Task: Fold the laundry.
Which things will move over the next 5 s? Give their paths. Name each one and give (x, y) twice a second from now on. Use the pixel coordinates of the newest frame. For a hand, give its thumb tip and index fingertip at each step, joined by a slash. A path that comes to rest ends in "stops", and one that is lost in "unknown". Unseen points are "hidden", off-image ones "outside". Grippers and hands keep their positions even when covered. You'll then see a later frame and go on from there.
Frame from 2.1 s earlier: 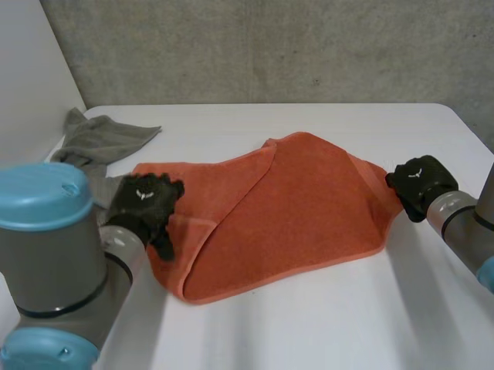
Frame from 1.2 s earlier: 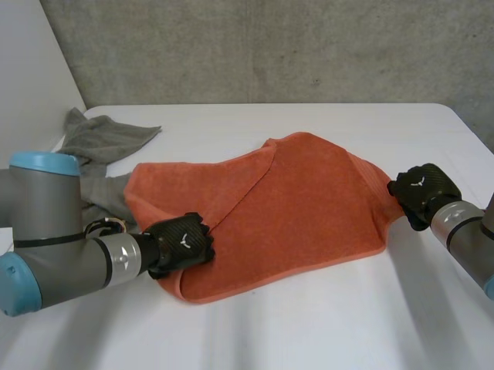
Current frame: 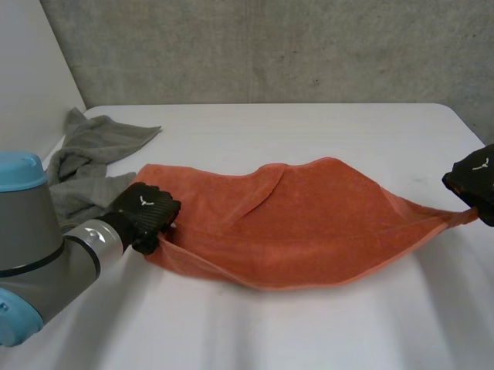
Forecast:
orange towel: (286, 224) (272, 163) (287, 228) (283, 207) (279, 186) (279, 185) (282, 198) (289, 207) (300, 213) (308, 218) (307, 218)
left robot hand: (158, 242)/(174, 216) (79, 109)/(96, 73) (141, 170)/(154, 146) (147, 196)/(160, 171) (153, 223)/(167, 197) (149, 241)/(161, 214) (139, 253)/(149, 228) (142, 234)/(151, 210) (154, 195)/(164, 171) (162, 168)/(173, 137) (156, 195)/(168, 130)
right robot hand: (479, 214)/(455, 187) outside (454, 170)/(437, 153) (441, 189)/(424, 170) (428, 209)/(411, 188) (437, 223)/(419, 200) (461, 232)/(441, 207) (462, 217)/(444, 192) (448, 186)/(434, 161) (443, 175)/(429, 143) (463, 229)/(441, 181)

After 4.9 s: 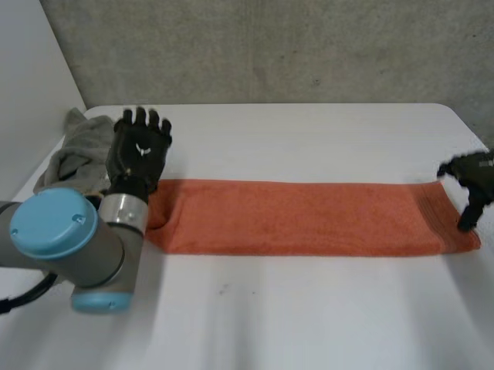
orange towel: (308, 218) (304, 217) (366, 227) (334, 221) (320, 225) (319, 226) (310, 228) (302, 230) (329, 232) (305, 234) (299, 235)
left robot hand: (154, 187)/(167, 123) (164, 228)/(174, 160) (162, 227)/(174, 157) (174, 219)/(187, 146) (227, 213)/(248, 145) (256, 246)/(279, 203) (246, 250)/(259, 216) (237, 261)/(251, 228) (198, 233)/(216, 174) (210, 213)/(228, 142) (250, 226)/(268, 158)
right robot hand: (464, 227)/(440, 173) (460, 237)/(447, 214) outside (344, 172)/(316, 144) (370, 230)/(342, 169) (375, 273)/(344, 211) (379, 276)/(348, 212) (386, 271)/(364, 224) (413, 234)/(392, 203) (328, 215)/(305, 171) (326, 237)/(305, 172)

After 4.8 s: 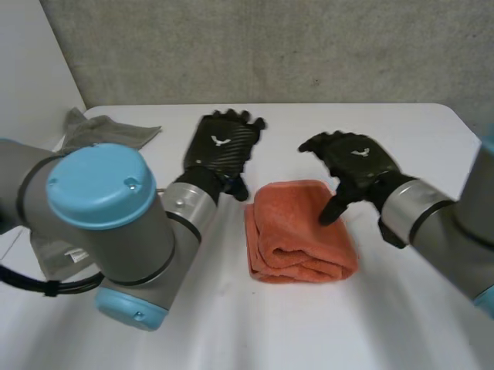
orange towel: (299, 234) (299, 237) (299, 234) (298, 233) (296, 226) (411, 177) (472, 163) (481, 167) stops
gray towel: (90, 189) (90, 189) (90, 189) (90, 189) (90, 189) (90, 189) (90, 189) (90, 189) (131, 205) (199, 231) (266, 257)
left robot hand: (242, 197)/(262, 123) (262, 270)/(276, 211) (249, 202)/(281, 126) (259, 239)/(300, 166) (257, 242)/(297, 170) (255, 247)/(294, 177) (254, 251)/(293, 182) (239, 223)/(273, 146) (239, 219)/(271, 138) (257, 246)/(290, 166) (276, 274)/(308, 195)
right robot hand: (324, 220)/(301, 149) (330, 263)/(310, 207) (377, 235)/(366, 169) (337, 280)/(327, 218) (318, 227)/(316, 198) (433, 178)/(440, 151) outside outside outside outside (394, 212)/(368, 143)

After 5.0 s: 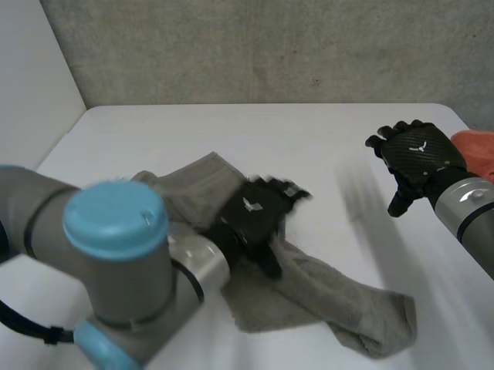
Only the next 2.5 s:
gray towel: (266, 257) (266, 257) (261, 191) (251, 183) (241, 228) (244, 225)
left robot hand: (276, 274)/(308, 195) (174, 216)/(210, 163) (162, 140)/(177, 102) (165, 174)/(174, 140) (184, 262)/(206, 213) (189, 214)/(216, 156)
right robot hand: (394, 212)/(368, 143) (364, 306)/(326, 235) (359, 184)/(339, 139) (349, 142)/(336, 113) (337, 177)/(316, 149) (332, 160)/(310, 129)

